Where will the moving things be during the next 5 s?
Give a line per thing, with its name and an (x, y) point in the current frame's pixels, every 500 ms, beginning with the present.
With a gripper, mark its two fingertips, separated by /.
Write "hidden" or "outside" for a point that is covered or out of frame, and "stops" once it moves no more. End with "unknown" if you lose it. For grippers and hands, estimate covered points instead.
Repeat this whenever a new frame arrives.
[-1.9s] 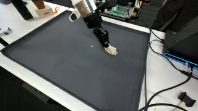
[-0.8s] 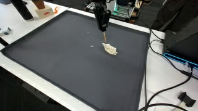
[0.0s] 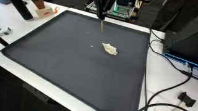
thin wooden stick: (102, 25) (106, 20) (106, 21) (106, 26) (107, 35) (107, 39) (105, 42) (105, 43) stops
gripper: (101, 19)/(102, 20) (105, 14)/(107, 15) (105, 14)/(107, 14) (104, 21)/(105, 22) (106, 31)/(107, 32) (106, 34)/(107, 35) (104, 38)/(106, 38) (103, 39)/(105, 40) (103, 40)/(105, 41) stops

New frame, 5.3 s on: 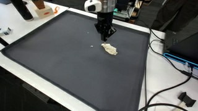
thin wooden stick: (105, 43) (105, 41) (105, 34) (105, 27) (108, 22) (107, 20) (101, 21) (96, 23) (97, 26) (99, 30) (100, 33)
gripper: (104, 40)/(105, 41) (104, 37)/(106, 37) (104, 29)/(105, 30) (104, 21)/(106, 22) (108, 15)/(110, 16) (109, 12)/(111, 14) (100, 15)/(101, 17) (97, 18)/(98, 20) (98, 22)/(99, 24) (100, 27)/(101, 29) (101, 31)/(101, 33)

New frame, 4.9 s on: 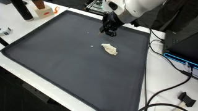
thin wooden stick: (100, 33) (99, 34) (100, 34) (101, 34) (104, 35) (107, 35) (110, 32) (112, 29) (114, 27) (115, 27) (118, 31)
gripper: (101, 30)/(101, 32) (100, 31)/(101, 33) (100, 31)/(101, 33) (101, 32)/(102, 33) (104, 32)/(105, 33) (107, 31)/(108, 33) (109, 28)/(111, 29) (112, 24)/(114, 25) (114, 22)/(116, 23) (114, 22)/(116, 23) (116, 27)/(119, 27)

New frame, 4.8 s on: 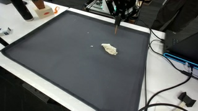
thin wooden stick: (116, 29) (120, 34) (123, 37) (124, 40) (124, 43) (123, 46) (121, 48) (119, 50) (116, 52) (112, 51) (108, 47)
gripper: (115, 24)/(118, 25) (118, 30)/(121, 30) (120, 34)/(122, 33) (121, 36)/(123, 35) (121, 40)/(123, 40) (119, 43)/(122, 42) (118, 46)/(120, 45) (115, 47)/(117, 47) (112, 48)/(113, 48) (108, 47)/(110, 47) (105, 42)/(107, 42)

